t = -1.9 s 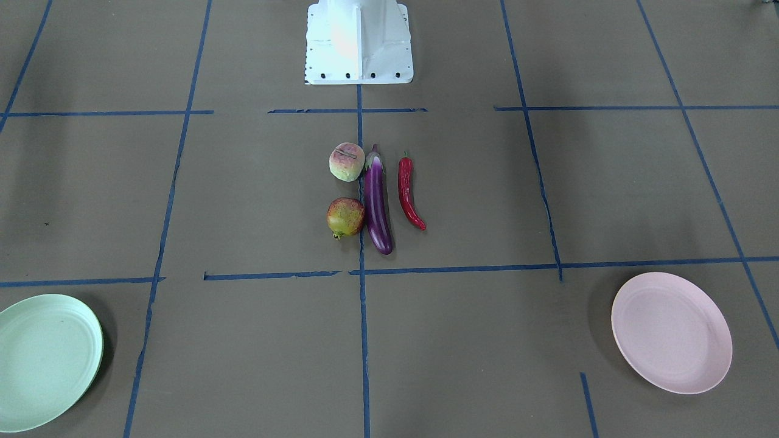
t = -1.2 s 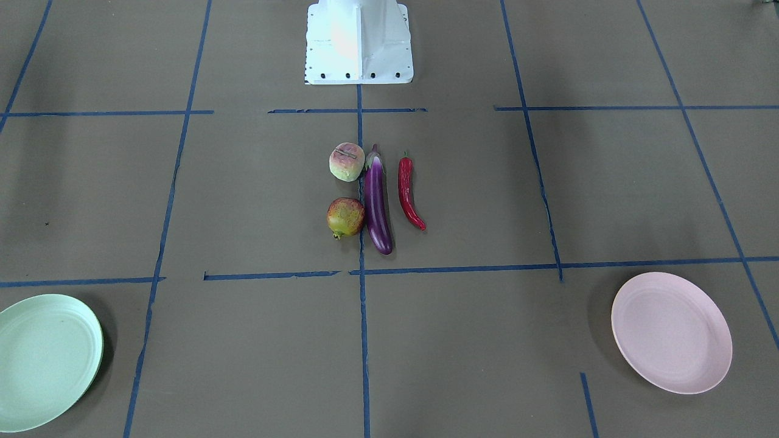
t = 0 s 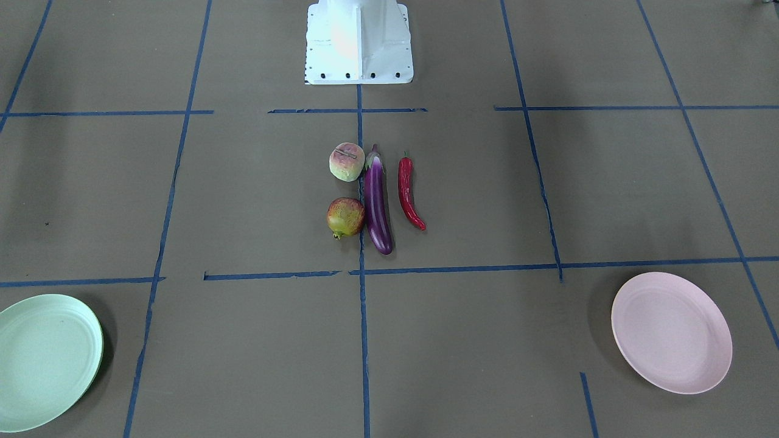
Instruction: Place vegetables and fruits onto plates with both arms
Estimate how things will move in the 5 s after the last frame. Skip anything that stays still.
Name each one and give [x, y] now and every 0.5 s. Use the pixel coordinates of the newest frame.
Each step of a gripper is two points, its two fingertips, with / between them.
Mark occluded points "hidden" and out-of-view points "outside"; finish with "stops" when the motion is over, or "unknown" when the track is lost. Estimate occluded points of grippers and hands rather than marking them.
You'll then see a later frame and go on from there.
robot's right gripper: outside outside outside [55, 158]/[4, 170] [204, 153]/[156, 162] [308, 138]/[264, 141] [350, 140]/[309, 138] [364, 157]/[325, 149] [362, 163]/[323, 154] [364, 168]/[327, 159] [361, 169]/[332, 161]

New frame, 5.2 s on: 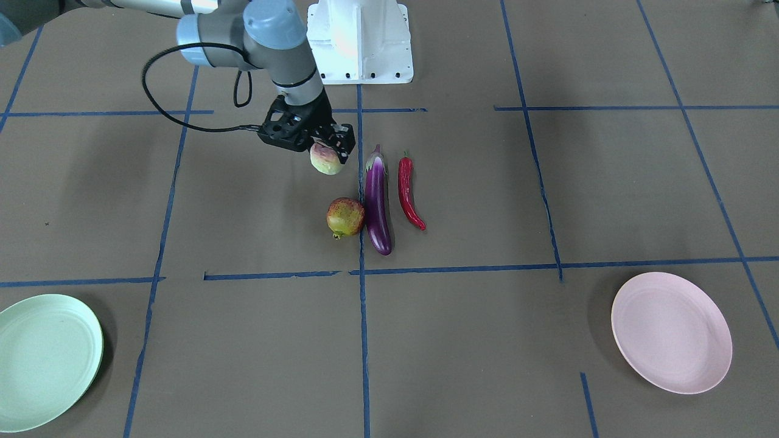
pink-green peach: [327, 156] [213, 202] [98, 249] [50, 280] [33, 304] [17, 328] [20, 335] stops
purple eggplant: [377, 203] [377, 203] [377, 203] [377, 203] [377, 203] [377, 203] [377, 203] [377, 203] [375, 204] [423, 211] [526, 252]
robot's left gripper: outside outside outside/[753, 120] [698, 155]/[662, 135] [568, 169]/[531, 148] [445, 175]/[406, 160] [398, 177]/[358, 164] [387, 186]/[351, 176] [384, 189]/[359, 182] [405, 192]/[391, 189] [512, 217]/[498, 217]
robot's right gripper: [341, 161]/[313, 154] [259, 175]/[227, 169] [125, 247]/[85, 243] [37, 298]/outside [25, 332]/outside [32, 332]/outside [46, 327]/outside [49, 319]/outside [51, 313]/outside [54, 309]/outside [145, 268]/[96, 269]

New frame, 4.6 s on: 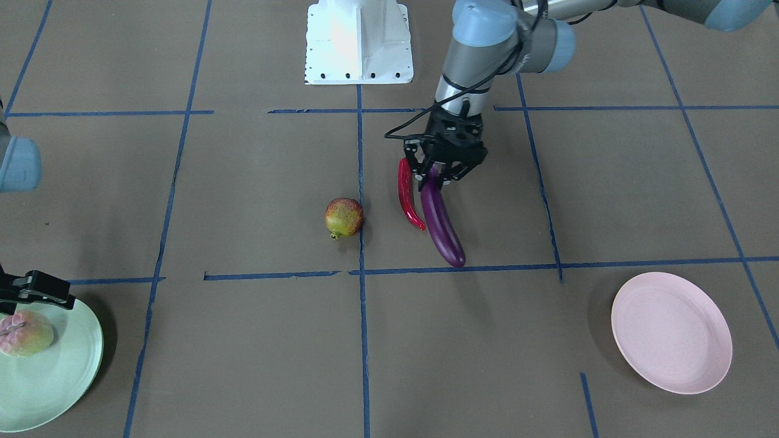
purple eggplant: [439, 213] [562, 268] [656, 313] [667, 326] [677, 340] [684, 349] stops
red-green pomegranate: [343, 218] [343, 218] [343, 218] [343, 218] [343, 218] [343, 218] [343, 218] [343, 218] [343, 218] [343, 218] [310, 237]
robot's left gripper: [433, 194]/[420, 192] [544, 231]/[530, 232] [660, 285]/[643, 285] [694, 313]/[677, 313] [712, 330]/[664, 330] [730, 322]/[680, 323] [742, 290]/[697, 289] [740, 284]/[696, 282] [702, 274]/[659, 274] [569, 234]/[530, 233] [473, 199]/[433, 194]
robot's right gripper: [70, 304]/[15, 309] [181, 249]/[134, 248] [273, 201]/[230, 199] [306, 187]/[264, 184] [323, 180]/[283, 177] [339, 184]/[298, 180] [369, 209]/[329, 199] [364, 213]/[324, 199] [361, 219]/[321, 205] [362, 227]/[325, 215] [346, 240]/[313, 229]

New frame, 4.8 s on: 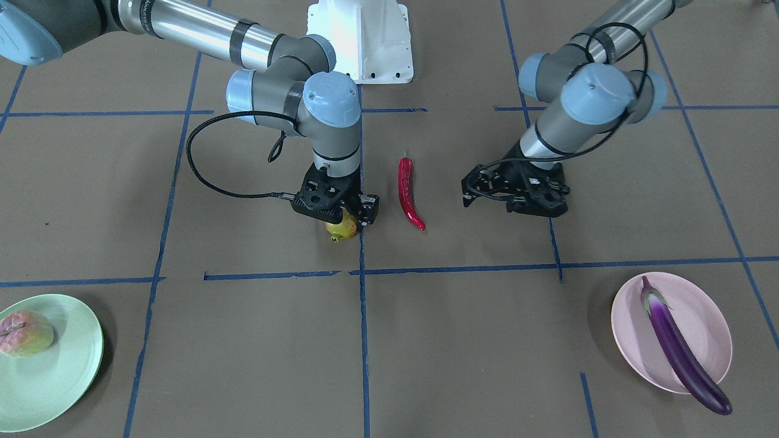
red-green pomegranate: [343, 219] [263, 263] [183, 307] [106, 348] [56, 362] [24, 373] [26, 380] stops
red chili pepper: [408, 193] [406, 194] [405, 195] [407, 198] [435, 220] [499, 249] [626, 294] [709, 325] [697, 330] [687, 332] [684, 332]
robot's left gripper: [508, 211]/[469, 206] [433, 184]/[393, 178] [412, 175]/[381, 170] [405, 180]/[394, 179] [421, 195]/[409, 194] [482, 233]/[469, 233] [620, 276]/[606, 276] [707, 293]/[693, 293] [715, 300]/[698, 299] [736, 292]/[688, 290] [748, 227]/[701, 224]
robot's right gripper: [358, 230]/[326, 219] [304, 271]/[269, 259] [208, 319]/[167, 309] [130, 355]/[83, 346] [55, 375]/[7, 367] [53, 376]/outside [67, 356]/[11, 349] [85, 314]/[32, 310] [103, 302]/[52, 297] [84, 261]/[35, 257] [33, 188]/outside

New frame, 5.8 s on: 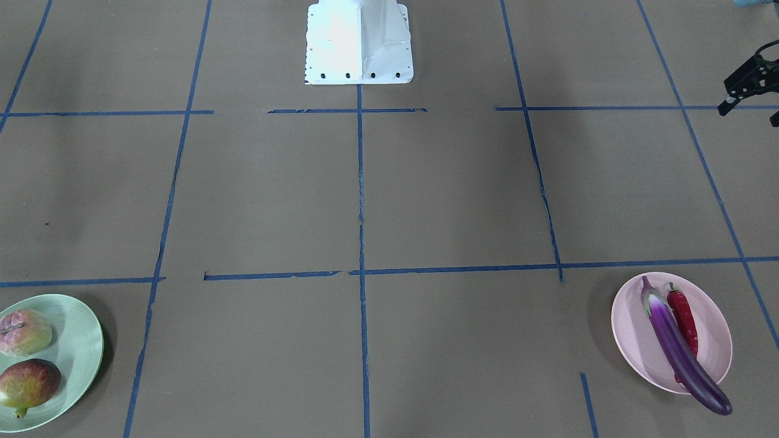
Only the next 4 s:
robot's left gripper: [772, 123]/[724, 113] outside outside outside stops

